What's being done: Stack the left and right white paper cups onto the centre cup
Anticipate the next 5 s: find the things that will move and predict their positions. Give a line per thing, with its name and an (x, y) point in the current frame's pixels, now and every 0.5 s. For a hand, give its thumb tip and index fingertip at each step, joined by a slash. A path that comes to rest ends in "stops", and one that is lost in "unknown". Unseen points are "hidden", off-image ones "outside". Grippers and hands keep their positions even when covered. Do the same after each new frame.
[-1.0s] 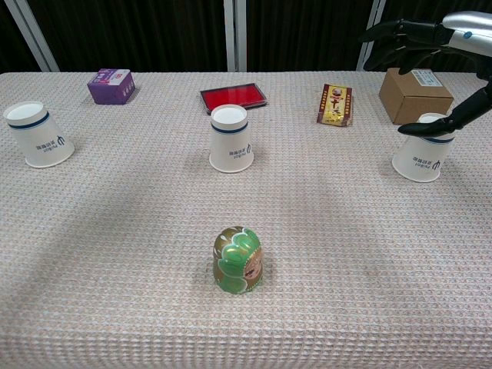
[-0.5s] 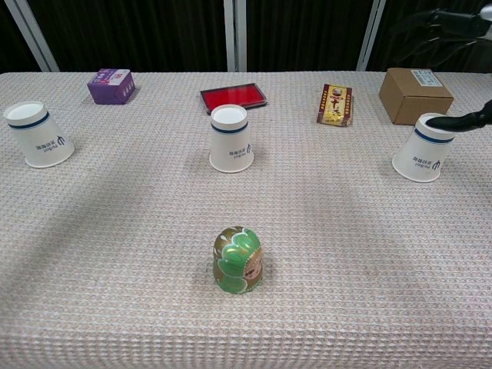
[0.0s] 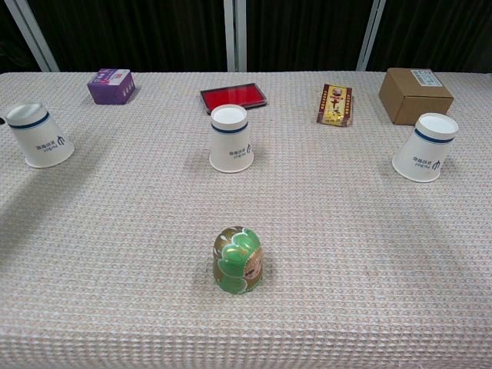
white paper cup with blue stripe: (40, 135) (40, 135) (48, 131) (137, 89) (221, 81) (221, 79) (223, 88) (224, 111) (230, 133) stops
white paper cup with blue stripe: (425, 148) (425, 148) (425, 148) (425, 148) (425, 148) (425, 148) (425, 148) (425, 148) (425, 148) (420, 139) (393, 94)
left robot hand: (5, 121)/(11, 63) (17, 127)/(39, 91) (32, 127)/(51, 97) (119, 84)/(133, 45) (206, 76)/(223, 34) (208, 73)/(230, 38) (209, 81)/(232, 46) (204, 98)/(227, 59) (164, 93)/(184, 37) (71, 129)/(94, 66) (40, 134)/(65, 66)
right robot hand: outside outside outside outside outside outside outside outside outside (461, 141)/(428, 85) (415, 95)/(394, 47)

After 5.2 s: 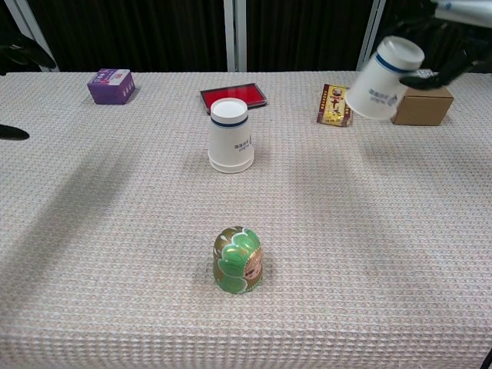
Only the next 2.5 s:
white paper cup with blue stripe: (384, 79) (272, 66) (242, 83) (230, 104) (230, 130) (230, 131)
left robot hand: (29, 136)/(55, 66) (12, 147)/(39, 77) (1, 150)/(28, 81) (0, 154)/(20, 85) outside outside
right robot hand: (400, 80)/(383, 35) (285, 63)/(264, 19) (252, 81)/(227, 41) (238, 102)/(212, 66) (278, 100)/(242, 51) outside

